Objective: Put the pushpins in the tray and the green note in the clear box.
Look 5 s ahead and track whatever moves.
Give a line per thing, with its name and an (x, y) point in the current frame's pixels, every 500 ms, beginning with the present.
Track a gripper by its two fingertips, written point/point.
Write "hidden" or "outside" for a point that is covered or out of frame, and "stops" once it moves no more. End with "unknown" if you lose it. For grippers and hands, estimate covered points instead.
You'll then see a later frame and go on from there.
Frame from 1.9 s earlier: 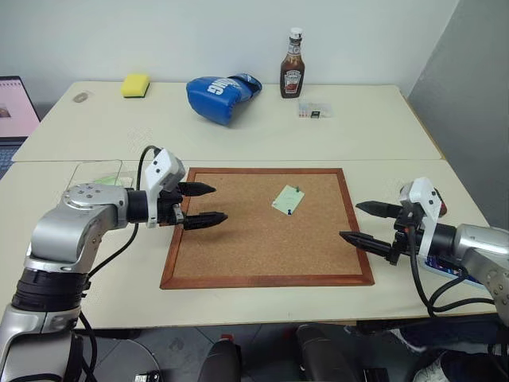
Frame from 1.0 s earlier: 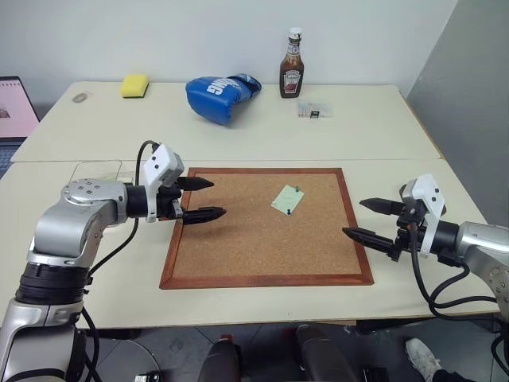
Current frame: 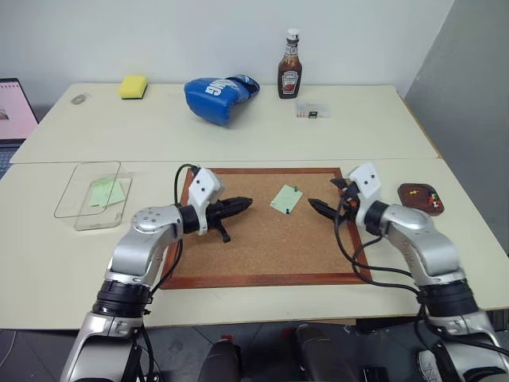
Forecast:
green pushpin: (296, 189) (297, 189) (297, 189) hidden hidden hidden hidden hidden (412, 193) stops
left gripper: (252, 200)/(252, 202) (256, 212)/(256, 214) (258, 216)/(257, 219) (258, 216)/(258, 220) (258, 216)/(258, 220) (256, 217)/(256, 221) stops
right gripper: (330, 181)/(308, 199) (311, 182)/(290, 197) (297, 182)/(284, 191) (295, 185)/(292, 188) (308, 165)/(306, 168) (371, 175)/(368, 177) (412, 186)/(406, 188) (421, 178)/(409, 178) (358, 179)/(342, 190) (296, 198)/(283, 216) (281, 208)/(274, 218)

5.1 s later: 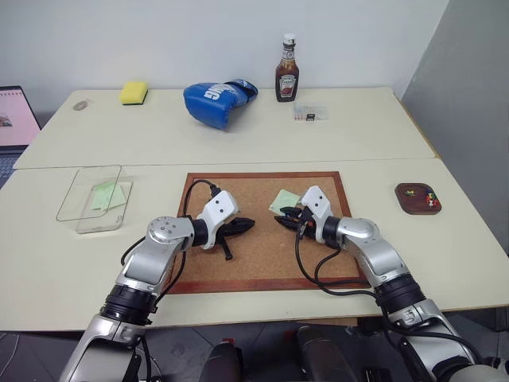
blue pushpin: (286, 215) hidden hidden hidden hidden hidden (413, 196) stops
left gripper: (254, 220)/(254, 224) (255, 221)/(255, 224) (255, 221)/(255, 225) (254, 222)/(253, 225) (254, 222)/(253, 225) (254, 222)/(254, 225) (254, 222)/(254, 225) (253, 222)/(252, 225) (252, 222)/(252, 225) (254, 221)/(253, 225) (254, 207)/(259, 217)
right gripper: (280, 209)/(274, 217) (292, 198)/(290, 201) (355, 161)/(352, 163) (405, 188)/(399, 191) (390, 168)/(372, 177) (375, 149)/(344, 162) (277, 197)/(260, 223) (267, 200)/(256, 216) (264, 202)/(260, 208) (268, 185)/(266, 188) (273, 171)/(272, 174)

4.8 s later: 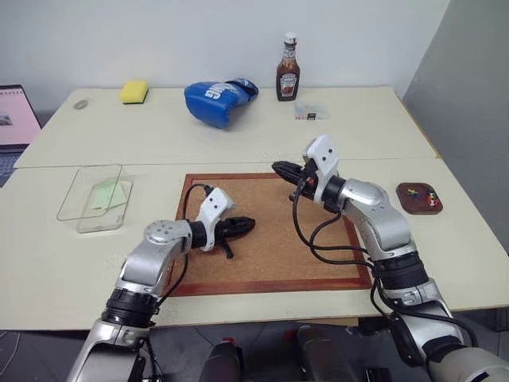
green paper note: hidden hidden hidden hidden (287, 203) (290, 192) (292, 192) (301, 197) (320, 206) (329, 214) (328, 214)
left gripper: (254, 220)/(254, 224) (253, 188)/(266, 207) (268, 176)/(280, 209) (283, 183)/(290, 215) (287, 196)/(292, 206) (289, 192)/(290, 198) (289, 194)/(289, 198) (297, 195)/(298, 199) (317, 200)/(318, 205) (326, 208)/(327, 213) (324, 208)/(326, 213)
right gripper: (273, 163)/(271, 166) (274, 182)/(273, 186) (275, 191)/(274, 196) (273, 194)/(273, 198) (274, 192)/(274, 197) (282, 186)/(282, 190) (288, 181)/(287, 184) (343, 174)/(342, 178) (412, 179)/(410, 182) (421, 191)/(418, 194) (420, 190)/(410, 192)

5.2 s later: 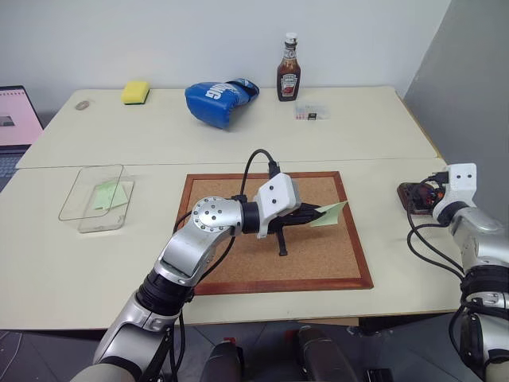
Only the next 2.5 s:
green paper note: (328, 214) (328, 214) (328, 214) (280, 180) (139, 148) (109, 176)
left gripper: (324, 208)/(326, 213) (324, 208)/(326, 213) (324, 208)/(325, 213) (276, 176)/(278, 180) (136, 144)/(138, 147) (102, 168)/(108, 170)
right gripper: (422, 188)/(408, 189) (436, 177)/(415, 179) (450, 165)/(422, 168) (376, 164)/(351, 182) (297, 158)/(277, 193) (281, 157)/(262, 194)

